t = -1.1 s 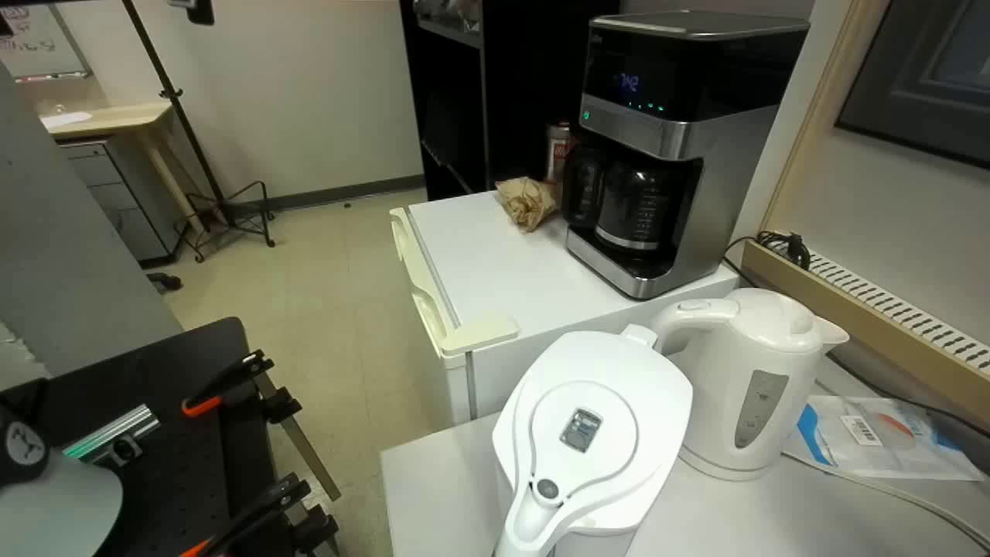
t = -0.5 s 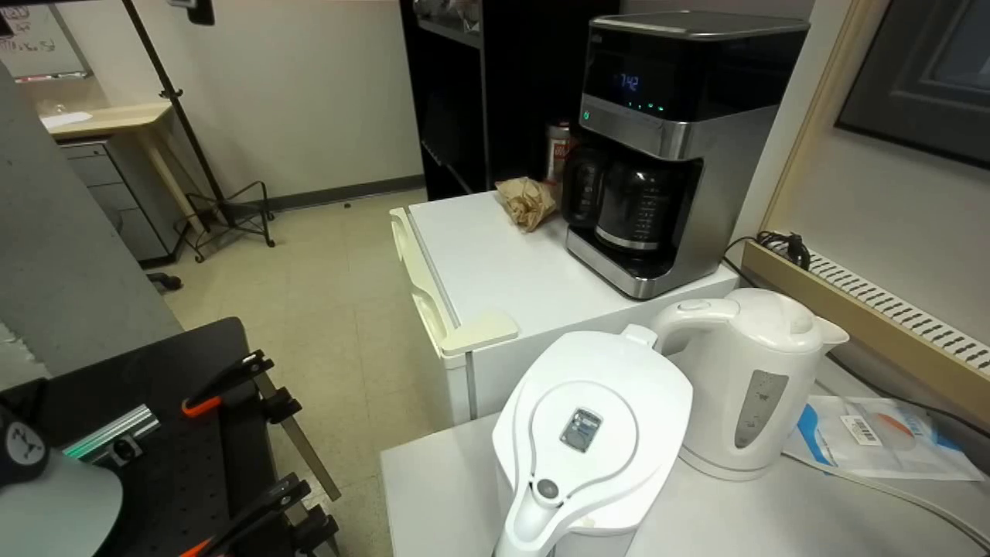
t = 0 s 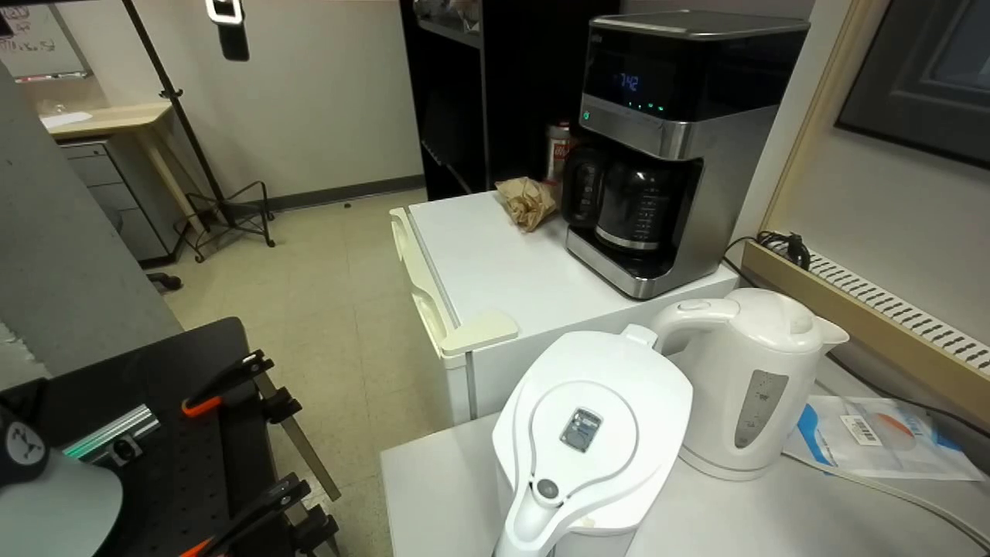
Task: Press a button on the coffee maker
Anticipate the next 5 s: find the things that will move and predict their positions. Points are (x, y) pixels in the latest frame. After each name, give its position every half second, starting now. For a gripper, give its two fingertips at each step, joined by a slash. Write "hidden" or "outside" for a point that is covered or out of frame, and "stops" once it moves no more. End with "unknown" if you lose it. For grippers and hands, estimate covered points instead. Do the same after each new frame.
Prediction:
gripper: (228, 23)/(241, 58) (349, 90)/(336, 114) (436, 131)/(435, 133) (499, 134)/(498, 135) (552, 118)/(551, 119) (602, 114)/(601, 115) (631, 124)/(630, 125) (643, 125)/(642, 125) (641, 125)/(640, 126) (606, 121)/(605, 122) (564, 111)/(563, 112)

